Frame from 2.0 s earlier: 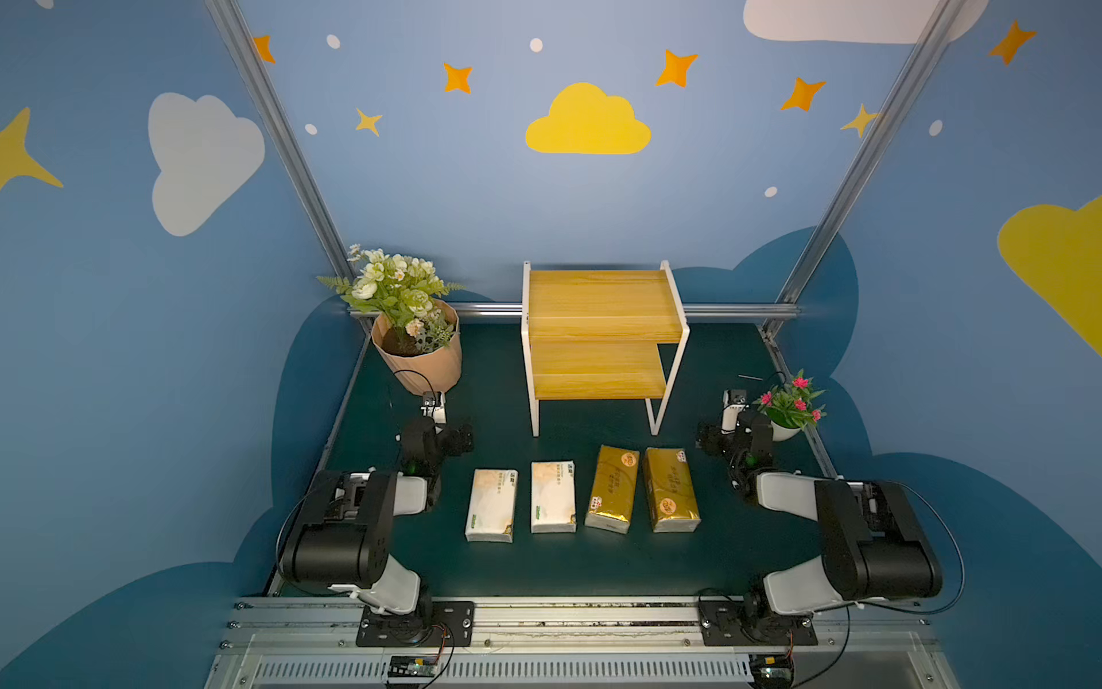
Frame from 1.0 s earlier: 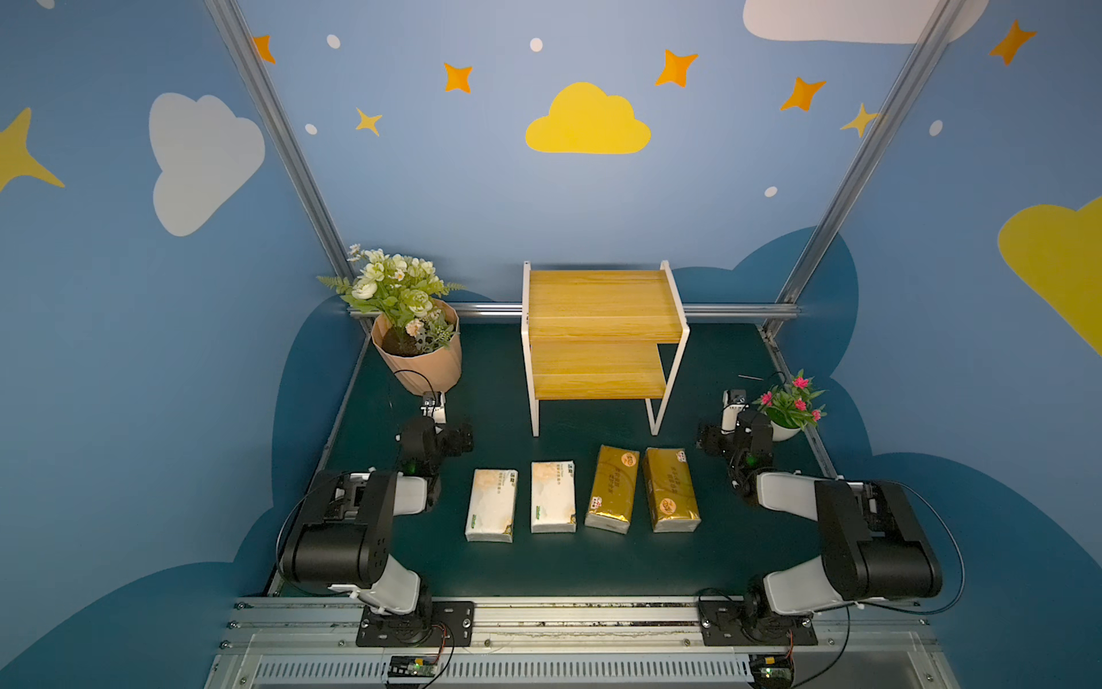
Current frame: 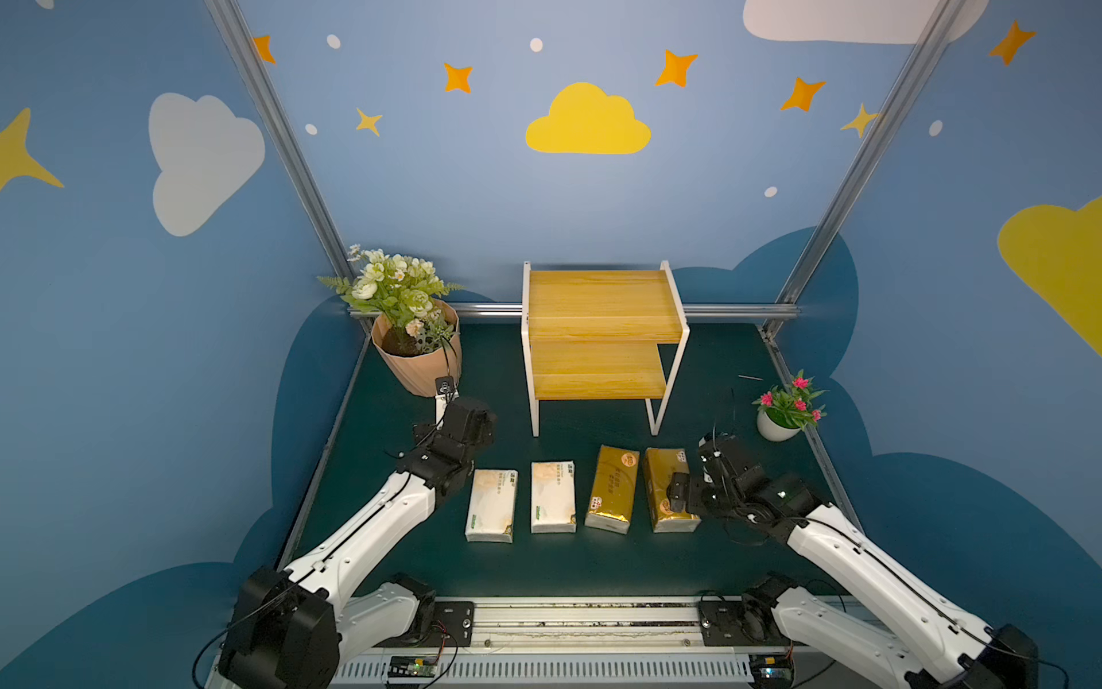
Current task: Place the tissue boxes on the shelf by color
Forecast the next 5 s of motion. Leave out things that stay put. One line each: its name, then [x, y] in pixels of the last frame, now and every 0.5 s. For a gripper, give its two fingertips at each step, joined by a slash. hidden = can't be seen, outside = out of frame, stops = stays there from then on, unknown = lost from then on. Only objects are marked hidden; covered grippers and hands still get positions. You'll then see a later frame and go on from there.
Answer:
gold tissue pack: [670, 489] [669, 489] [668, 489] [668, 491] [675, 490] [677, 493] [639, 450] [642, 402] [632, 380] [633, 369] [635, 366]
robot's right gripper: [670, 490]/[713, 497] [660, 506]/[704, 510] [658, 511]/[702, 513] [656, 511]/[700, 516] [672, 510]/[689, 514] [679, 517]/[698, 519] [646, 477]/[666, 475] [642, 428]/[661, 427] [631, 402]/[650, 403] [627, 389]/[657, 391] [620, 385]/[659, 388]

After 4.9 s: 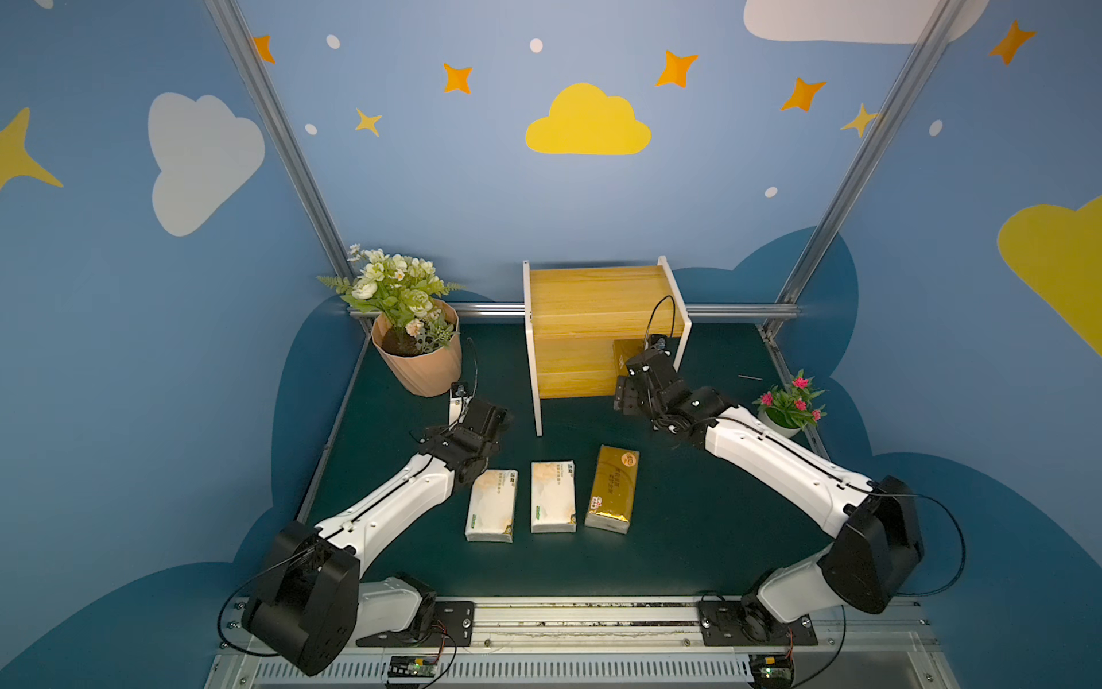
robot's left gripper: [435, 432]/[479, 426] [437, 433]/[481, 428] [438, 433]/[482, 428] [446, 439]/[490, 435] [481, 456]/[524, 460] [547, 478]/[591, 486] [579, 484]/[624, 491] [586, 496]/[632, 504] [591, 498]/[637, 507] [588, 503]/[632, 513] [584, 507]/[628, 515]
robot's right gripper: [623, 385]/[660, 388] [622, 384]/[661, 388] [646, 411]/[649, 412] [654, 395]/[659, 396] [640, 394]/[661, 397] [646, 422]/[681, 424] [658, 438]/[703, 437] [667, 447]/[712, 444] [673, 459]/[719, 456] stops

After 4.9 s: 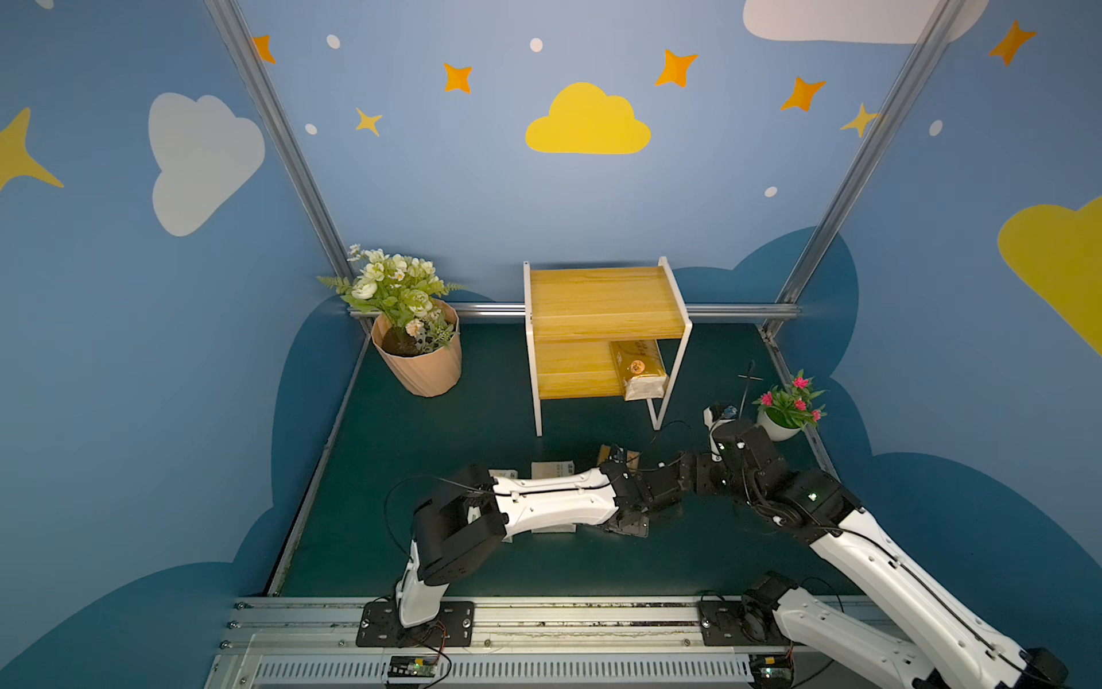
gold tissue pack: [615, 489] [614, 488] [610, 489] [600, 481] [591, 448] [584, 402] [589, 378] stops
robot's left gripper: [584, 506]/[628, 514] [583, 508]/[626, 516] [588, 509]/[618, 515] [580, 508]/[608, 514] [570, 476]/[598, 477] [558, 430]/[586, 428] [568, 404]/[598, 403] [572, 390]/[608, 389] [568, 389]/[608, 387] [564, 395]/[606, 397] [573, 400]/[616, 406]

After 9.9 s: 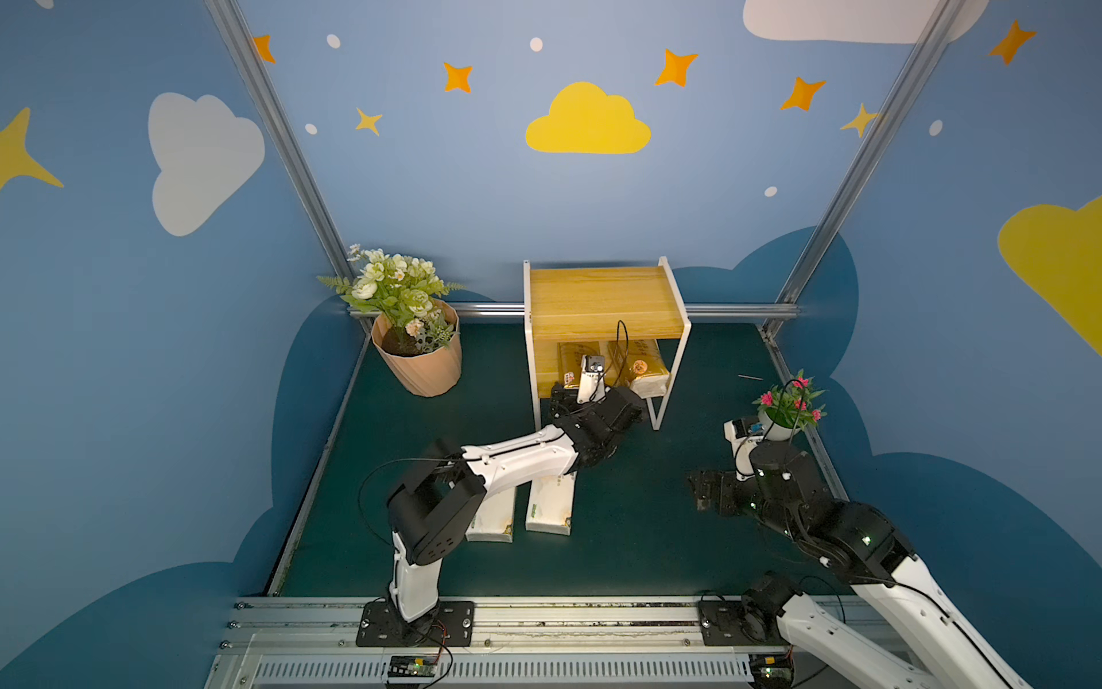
robot's left gripper: [555, 384]/[596, 384] [565, 382]/[608, 385] [566, 387]/[608, 391] [565, 398]/[606, 403] [550, 415]/[596, 416] [531, 427]/[531, 427] [488, 408]/[489, 408] [480, 410]/[483, 410] [486, 408]/[490, 408] [495, 410]/[499, 409] [497, 412]/[502, 411]
robot's right gripper: [687, 473]/[731, 469] [685, 476]/[730, 471] [685, 477]/[729, 473] [683, 479]/[727, 474] [678, 481]/[721, 476] [666, 460]/[666, 460] [614, 423]/[614, 423] [588, 408]/[588, 408] [578, 394]/[578, 394] [606, 412]/[606, 412] [641, 399]/[641, 399]

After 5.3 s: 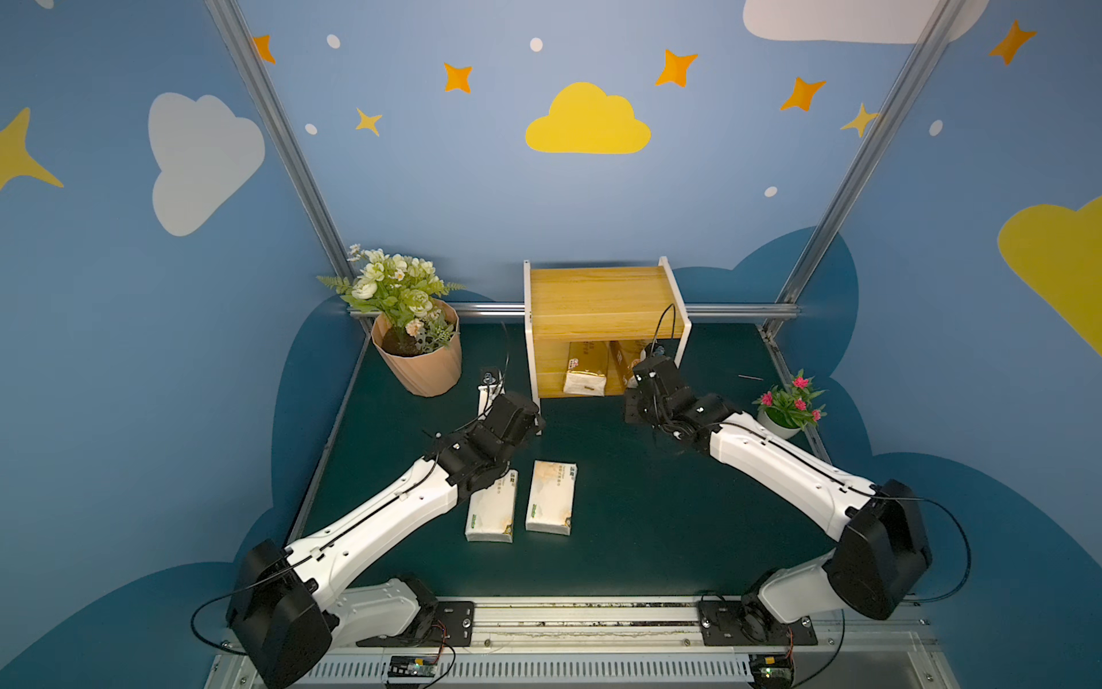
white tissue pack: [551, 498] [551, 498] [551, 498] [551, 498] [544, 505] [544, 505] [575, 484] [575, 484] [580, 486] [595, 494] [598, 496]
robot's left gripper: [496, 412]/[502, 412] [492, 413]/[506, 412] [486, 419]/[519, 415] [463, 425]/[504, 419] [451, 424]/[493, 415] [456, 426]/[498, 417] [458, 454]/[498, 449] [470, 472]/[504, 469] stops
robot's right gripper: [637, 396]/[637, 396] [627, 400]/[627, 400] [566, 461]/[603, 452] [541, 488]/[579, 477] [525, 518]/[565, 505] [539, 514]/[581, 502] [574, 497]/[615, 491] [555, 490]/[596, 480] [552, 487]/[593, 478] [576, 500]/[618, 491] [578, 502]/[622, 493]

